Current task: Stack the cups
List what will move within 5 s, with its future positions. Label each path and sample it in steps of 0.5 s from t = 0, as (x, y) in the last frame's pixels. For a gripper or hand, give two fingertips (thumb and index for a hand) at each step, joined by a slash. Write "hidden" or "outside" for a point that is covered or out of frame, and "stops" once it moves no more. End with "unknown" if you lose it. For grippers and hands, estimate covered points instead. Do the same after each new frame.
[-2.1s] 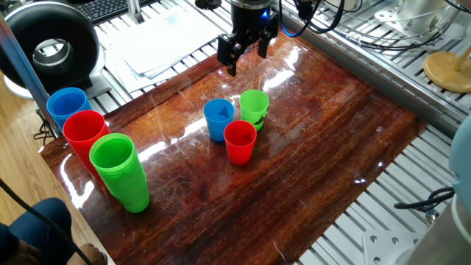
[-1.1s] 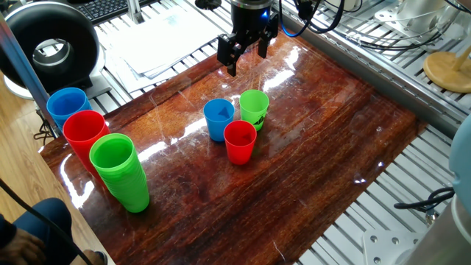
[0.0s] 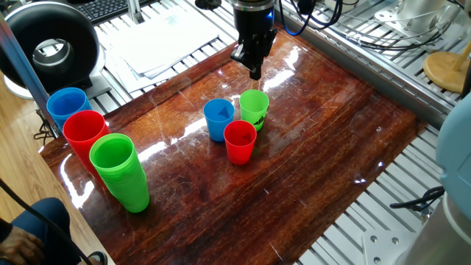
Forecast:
gripper: (256, 78)/(256, 78) (257, 78)/(257, 78) (257, 78)/(258, 77) (257, 78)/(258, 77) (256, 77)/(256, 76) (244, 75)/(247, 72) (238, 73)/(240, 70) (235, 74)/(237, 71) (229, 76)/(232, 72) (220, 77)/(227, 67) (214, 73)/(220, 61)

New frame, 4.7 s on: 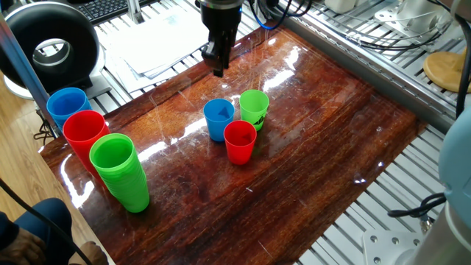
blue plastic cup: (219, 119) (219, 119) (219, 119) (219, 119) (219, 119) (219, 119) (218, 120) (217, 121) (217, 115) (215, 101) (230, 93)
red plastic cup: (240, 141) (240, 141) (240, 141) (240, 141) (240, 141) (240, 141) (254, 134) (277, 121) (281, 120) stops
green plastic cup: (254, 110) (254, 110) (254, 110) (254, 110) (254, 110) (254, 110) (254, 110) (254, 110) (249, 120) (243, 141) (242, 146)
human hand on the left: (45, 244)/(46, 253) (45, 244)/(46, 253) (45, 244)/(46, 253) (46, 243)/(47, 252) (46, 242)/(48, 251) (48, 239)/(50, 250) (50, 238)/(53, 247) (51, 237)/(55, 245) (54, 239)/(57, 248) (54, 240)/(58, 251) (50, 239)/(54, 249)
human hand on the right: (80, 246)/(93, 242) (80, 246)/(93, 243) (80, 246)/(93, 243) (127, 225)/(144, 221) (175, 204)/(194, 199) (216, 167)/(231, 158) (245, 142)/(256, 132) (265, 127)/(276, 118) (244, 127)/(254, 116) (235, 148)/(243, 139) (221, 173)/(229, 165)
gripper: (217, 77)/(224, 66) (213, 72)/(219, 60) (212, 79)/(217, 67) (220, 97)/(223, 85) (220, 104)/(223, 93) (218, 105)/(220, 94) (218, 105)/(220, 95) (217, 103)/(218, 101) (218, 101)/(218, 100) (215, 83)/(215, 83) (221, 72)/(221, 72)

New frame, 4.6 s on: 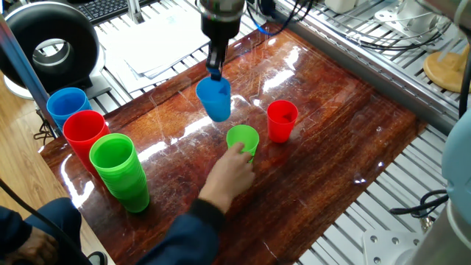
blue plastic cup: (215, 98) (233, 92) (252, 86) (268, 82) (277, 88) (285, 93) (284, 99) (283, 102) (282, 110) (282, 117) (282, 117)
human hand on the left: (54, 240)/(58, 251) (49, 238)/(53, 249) (44, 236)/(48, 247) (40, 235)/(43, 245) stops
human hand on the right: (234, 153)/(242, 144) (217, 178)/(225, 171) (200, 203)/(208, 198) (187, 222)/(195, 219) stops
gripper: (215, 80)/(215, 79) (223, 71)/(223, 71) (245, 64)/(245, 63) (267, 62)/(267, 62) (278, 68)/(278, 68) (281, 75)/(281, 74) (280, 81)/(280, 81) (278, 86)/(278, 86) (278, 88)/(277, 84) (277, 88)/(276, 83) (271, 96)/(269, 88)

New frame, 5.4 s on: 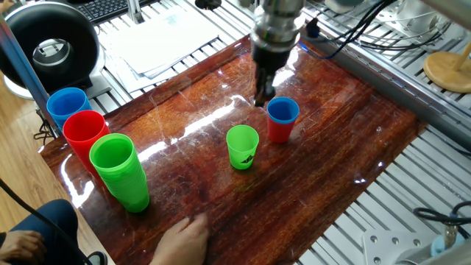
green plastic cup: (242, 146) (240, 139) (238, 125) (239, 115) (240, 115) (240, 115) (239, 114) (239, 112) (239, 109) (240, 105) (249, 88)
human hand on the right: (187, 219)/(204, 214) (209, 169)/(236, 171) (222, 133)/(252, 138) (220, 151)/(241, 150) (214, 177)/(229, 175) (207, 191)/(222, 191) (209, 191)/(223, 191) (210, 191)/(224, 191) (210, 191)/(224, 191) (217, 187)/(235, 188) (240, 150)/(277, 152)
gripper: (258, 108)/(257, 100) (245, 119)/(245, 111) (237, 125)/(238, 117) (235, 123)/(236, 115) (234, 115)/(234, 106) (231, 119)/(232, 110) (230, 119)/(230, 110) (232, 116)/(232, 108) (235, 113)/(235, 109) (237, 110)/(237, 110) (243, 89)/(243, 89)

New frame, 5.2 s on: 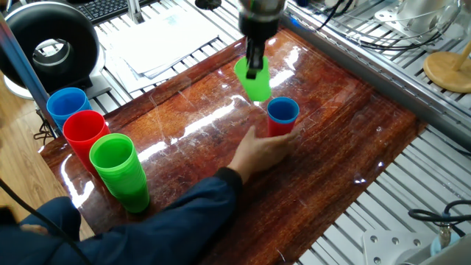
blue plastic cup: (282, 117) (263, 112) (243, 108) stops
red plastic cup: (281, 121) (263, 116) (243, 111) stops
green plastic cup: (254, 78) (259, 68) (249, 65) (231, 64) (233, 74) (238, 78) (240, 81) (242, 90) (242, 96) (243, 99) (243, 103)
human hand on the right: (253, 127)/(300, 129) (246, 120)/(281, 123) (218, 136)/(244, 137) (190, 183)/(202, 185) (180, 209)/(189, 214) stops
gripper: (251, 77)/(251, 77) (259, 67)/(259, 66) (243, 62)/(243, 61) (226, 64)/(226, 63) (228, 72)/(228, 72) (233, 78)/(233, 77) (236, 80)/(236, 80) (238, 87)/(238, 84) (238, 92)/(239, 85) (240, 90)/(240, 89) (246, 84)/(246, 83)

